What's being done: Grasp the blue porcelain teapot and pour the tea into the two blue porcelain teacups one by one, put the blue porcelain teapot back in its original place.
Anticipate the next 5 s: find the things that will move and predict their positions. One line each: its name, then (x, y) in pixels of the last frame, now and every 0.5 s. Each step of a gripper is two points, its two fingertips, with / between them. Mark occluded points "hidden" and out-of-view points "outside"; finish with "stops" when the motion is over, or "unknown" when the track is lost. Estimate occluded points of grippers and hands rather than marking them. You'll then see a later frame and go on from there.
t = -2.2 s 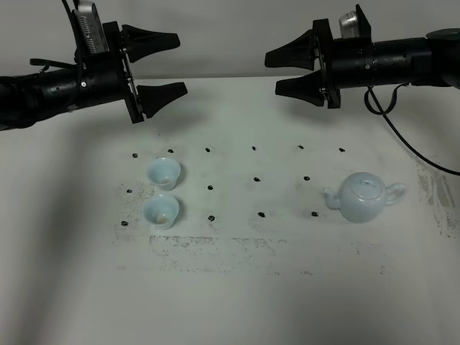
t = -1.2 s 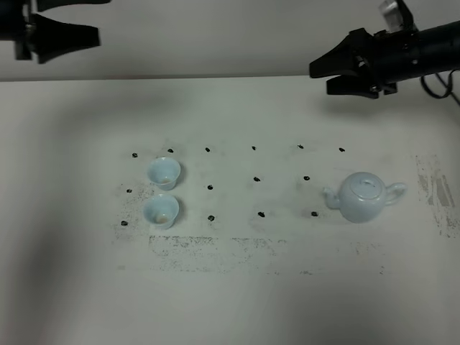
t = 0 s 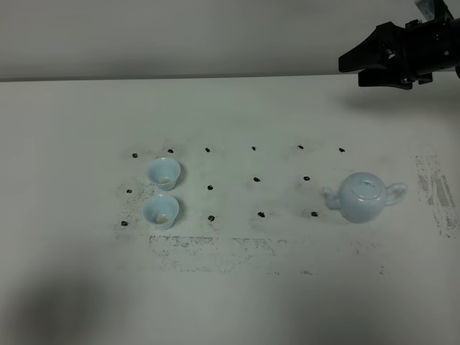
right gripper: (340, 64)/(359, 79) (356, 48)/(381, 59) (372, 32)/(402, 38) (388, 24)/(420, 26) (403, 52)/(428, 51) (409, 113)/(433, 113) (402, 149)/(426, 150) (402, 153)/(422, 160) (405, 161)/(422, 177) (398, 171)/(412, 187) (400, 185)/(410, 203)

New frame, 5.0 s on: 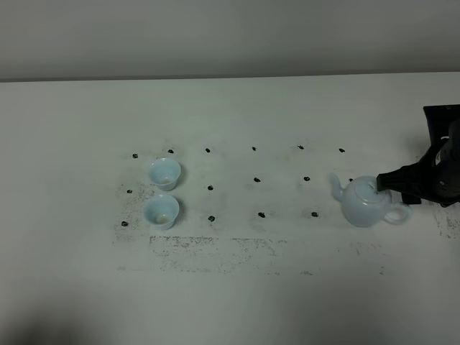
right gripper: (400, 185)/(410, 203) (404, 201)/(411, 219) (408, 214)/(410, 233) (428, 227)/(437, 249) (414, 237)/(426, 261) (406, 236)/(415, 254) (399, 234)/(415, 239) (395, 238)/(411, 239) (391, 240)/(407, 238) (386, 235)/(402, 234) (384, 235)/(399, 234)

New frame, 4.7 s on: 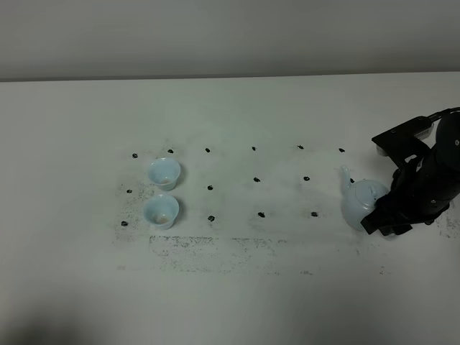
pale blue porcelain teapot: (367, 205) (367, 205) (367, 205) (367, 204) (368, 199) (365, 191) (363, 183) (338, 155) (273, 131) (232, 136) (218, 137)
right gripper: (385, 234)/(400, 233) (384, 236)/(399, 235) (383, 236)/(398, 235) (385, 235)/(395, 233) (385, 231)/(391, 228) (383, 221)/(389, 218) (381, 211)/(387, 208) (362, 176)/(368, 173) (303, 138)/(306, 134) (260, 135)/(261, 130) (245, 133)/(245, 128)

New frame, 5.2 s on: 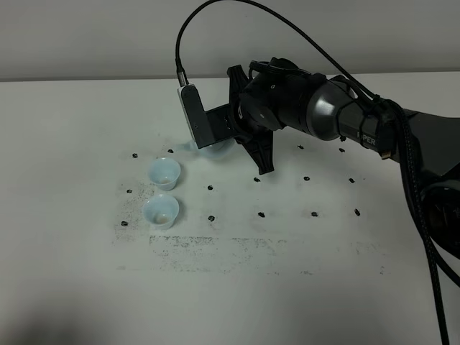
pale blue porcelain teapot: (213, 137) (199, 135) (196, 133) (193, 133) (196, 136) (193, 133) (192, 134) (192, 131) (193, 128) (193, 125) (193, 122)
right gripper: (240, 132)/(239, 127) (226, 128)/(225, 123) (221, 123)/(219, 118) (218, 120)/(215, 115) (220, 122)/(217, 118) (216, 118)/(213, 114) (213, 118)/(210, 114) (213, 114)/(209, 111) (213, 110)/(209, 107) (211, 106)/(208, 103) (210, 103)/(206, 100)

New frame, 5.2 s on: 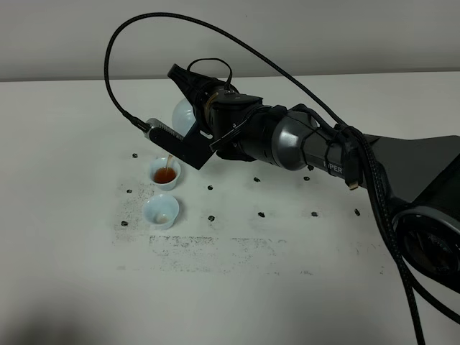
pale blue porcelain teapot: (193, 121) (191, 121) (190, 121) (190, 121) (189, 124) (190, 130) (188, 108) (193, 110) (204, 140) (207, 155) (218, 155)
right gripper: (209, 101)/(205, 98) (207, 101)/(202, 98) (206, 101)/(202, 98) (206, 102)/(202, 99) (208, 106)/(204, 103) (211, 114)/(208, 110) (216, 103)/(214, 99) (220, 121)/(223, 117) (225, 163)/(229, 159) (226, 177)/(230, 173) (238, 178)/(243, 175)

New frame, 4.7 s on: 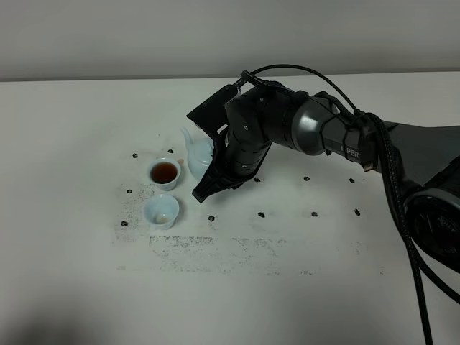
pale blue porcelain teapot: (208, 160) (226, 152) (225, 163) (224, 174) (221, 182) (211, 177) (203, 174) (208, 173) (215, 172) (209, 175) (204, 183)
right gripper: (227, 181)/(231, 178) (247, 176)/(251, 173) (249, 179)/(252, 175) (252, 182)/(253, 178) (251, 182)/(251, 177) (240, 173)/(239, 168) (231, 166)/(229, 161) (236, 167)/(234, 162) (244, 170)/(243, 164) (238, 175)/(238, 170) (231, 186)/(231, 181)

